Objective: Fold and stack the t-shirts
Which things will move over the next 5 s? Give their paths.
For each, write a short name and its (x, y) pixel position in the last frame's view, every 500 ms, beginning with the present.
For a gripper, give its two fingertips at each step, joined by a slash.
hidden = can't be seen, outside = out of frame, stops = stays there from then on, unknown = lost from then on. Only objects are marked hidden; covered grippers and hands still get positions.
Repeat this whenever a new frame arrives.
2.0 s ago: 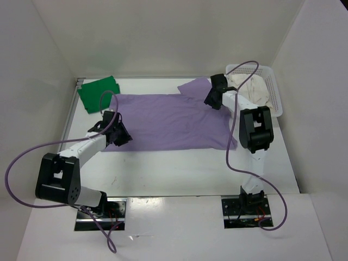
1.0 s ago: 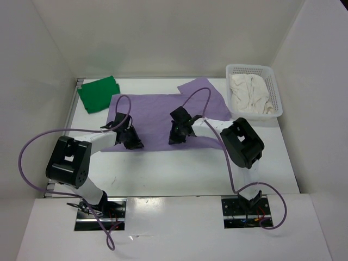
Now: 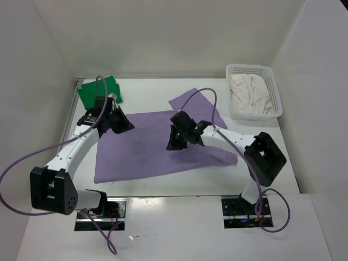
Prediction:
robot's left gripper: (133, 127)/(133, 127) (105, 116)/(110, 112) (99, 117)/(105, 113) (102, 115)/(104, 114) (104, 115)/(104, 115) (102, 111)/(102, 111) (102, 111)/(102, 111) (102, 115)/(102, 115) (103, 114)/(103, 114) (103, 120)/(103, 120) (98, 126)/(98, 126)
robot's right gripper: (168, 149)/(168, 149) (181, 103)/(181, 103) (187, 92)/(187, 92) (187, 84)/(192, 86) (194, 86)/(200, 89) (191, 88)/(196, 90) (190, 87)/(190, 87) (195, 85)/(195, 85) (203, 100)/(203, 100) (207, 115)/(207, 115) (227, 121)/(227, 121)

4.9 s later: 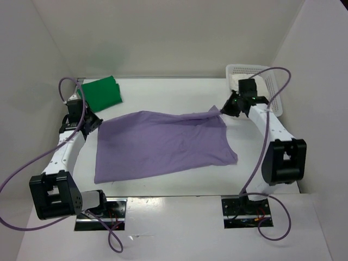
purple t-shirt: (164, 144) (164, 147) (165, 150) stops
robot's left gripper: (100, 121)/(100, 121) (95, 133)/(95, 133) (92, 138)/(92, 138) (97, 134)/(100, 132) (107, 138)/(112, 135) (108, 137)/(112, 135) (113, 143)/(116, 141) (108, 143)/(110, 142) (105, 146)/(106, 145) (99, 150)/(101, 147) (101, 153)/(103, 150)
robot's right gripper: (221, 112)/(221, 112) (227, 134)/(227, 134) (226, 136)/(226, 136) (213, 138)/(213, 138) (195, 128)/(201, 130) (193, 126)/(197, 128) (193, 132)/(194, 132) (190, 144)/(190, 144) (183, 153)/(185, 154) (183, 149)/(184, 149) (183, 149)/(184, 149)

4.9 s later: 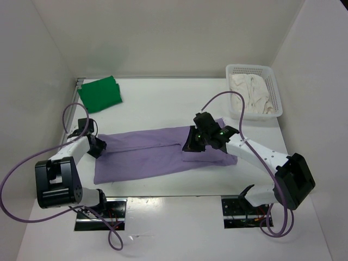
purple t-shirt: (164, 152) (164, 152) (162, 154) (162, 154) (162, 154) (150, 144) (143, 137) (142, 135) (142, 135) (142, 135) (157, 135)
robot's left gripper: (100, 154)/(103, 149) (97, 145)/(97, 145) (93, 153)/(95, 151) (95, 141)/(97, 139) (98, 153)/(101, 150) (104, 132)/(106, 129) (123, 123)/(124, 122) (125, 120)/(126, 119) (126, 121)/(128, 120) (130, 122)/(132, 121) (141, 115)/(146, 114)
robot's right gripper: (183, 149)/(184, 149) (183, 149)/(184, 150) (183, 149)/(186, 149) (189, 145)/(189, 145) (193, 140)/(193, 140) (180, 121)/(180, 121) (164, 91)/(165, 92) (153, 133)/(160, 135) (144, 161)/(152, 162) (145, 156)/(145, 156) (177, 151)/(177, 151)

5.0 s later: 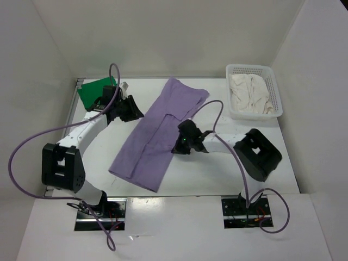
purple t-shirt: (158, 135) (165, 136) (166, 136) (166, 136) (160, 135) (155, 134) stops
robot's left gripper: (139, 117)/(144, 116) (151, 106)/(158, 104) (159, 100)/(159, 100) (162, 100)/(162, 100) (141, 101)/(142, 101) (128, 121)/(131, 119) (131, 162)/(131, 162) (140, 166)/(143, 163) (143, 158)/(148, 156) (134, 169)/(139, 165) (124, 180)/(132, 172)
robot's right gripper: (172, 151)/(172, 151) (186, 151)/(190, 153) (185, 146)/(189, 149) (187, 146)/(191, 148) (187, 147)/(192, 149) (183, 166)/(189, 168) (178, 184)/(185, 186) (174, 179)/(181, 182) (175, 175)/(183, 179) (182, 174)/(185, 175) (180, 176)/(186, 178)

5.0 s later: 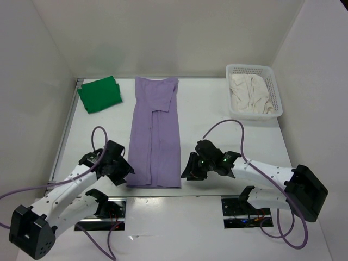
purple t-shirt: (155, 134) (155, 134) (155, 134) (156, 134) (161, 130) (167, 127) (167, 127) (167, 127) (167, 127) (167, 127) (169, 124)
robot's left gripper: (126, 180)/(133, 173) (127, 158)/(133, 152) (132, 149)/(138, 146) (133, 149)/(139, 146) (133, 150)/(140, 147) (133, 159)/(140, 156) (133, 168)/(138, 165) (138, 173)/(141, 171) (139, 174)/(141, 173) (140, 173)/(140, 173) (142, 177)/(142, 177)
robot's right gripper: (182, 177)/(186, 178) (182, 138)/(182, 139) (182, 110)/(187, 113) (175, 103)/(178, 106) (178, 104)/(178, 104) (194, 97)/(198, 100) (195, 126)/(200, 129) (190, 176)/(196, 180) (186, 177)/(192, 182) (187, 177)/(187, 178) (188, 181)/(188, 181)

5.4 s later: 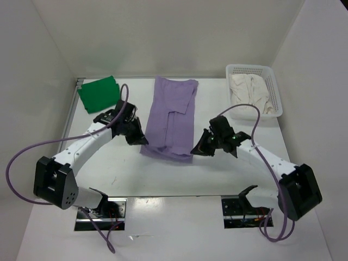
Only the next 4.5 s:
purple t-shirt: (171, 120) (172, 116) (172, 113) (172, 112) (172, 111) (172, 112) (172, 113) stops
robot's left gripper: (147, 143)/(147, 143) (152, 118)/(152, 118) (152, 111)/(152, 111) (148, 105)/(157, 100) (151, 116)/(157, 113) (153, 135)/(159, 132) (149, 145)/(155, 141) (139, 151)/(146, 146) (144, 147)/(148, 145) (146, 144)/(146, 144)
robot's right gripper: (192, 152)/(192, 152) (196, 126)/(196, 126) (195, 116)/(195, 116) (194, 111)/(196, 112) (183, 108)/(183, 108) (184, 139)/(184, 139) (189, 143)/(189, 143) (191, 139)/(195, 141) (191, 146)/(196, 149) (192, 146)/(192, 146)

